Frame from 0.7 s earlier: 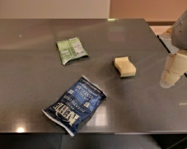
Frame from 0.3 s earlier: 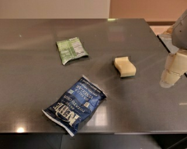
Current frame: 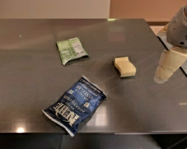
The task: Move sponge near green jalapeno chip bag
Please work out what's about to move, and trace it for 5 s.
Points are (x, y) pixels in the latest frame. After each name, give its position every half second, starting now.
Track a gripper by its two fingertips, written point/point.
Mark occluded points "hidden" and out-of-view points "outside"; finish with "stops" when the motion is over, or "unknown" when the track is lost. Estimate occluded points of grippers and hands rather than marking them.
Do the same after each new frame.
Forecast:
yellow sponge: (125, 67) (125, 67) (125, 67) (125, 67) (125, 67) (125, 67) (124, 66) (122, 62) (116, 56) (108, 49) (101, 46)
robot gripper: (159, 81)/(158, 36) (147, 78)/(153, 39) (140, 78)/(148, 43) (135, 79)/(143, 48) (129, 81)/(138, 52) (125, 80)/(132, 57) (122, 75)/(127, 62) (121, 70)/(124, 58) (115, 62)/(119, 51) (107, 56)/(111, 45) (99, 53)/(103, 42)

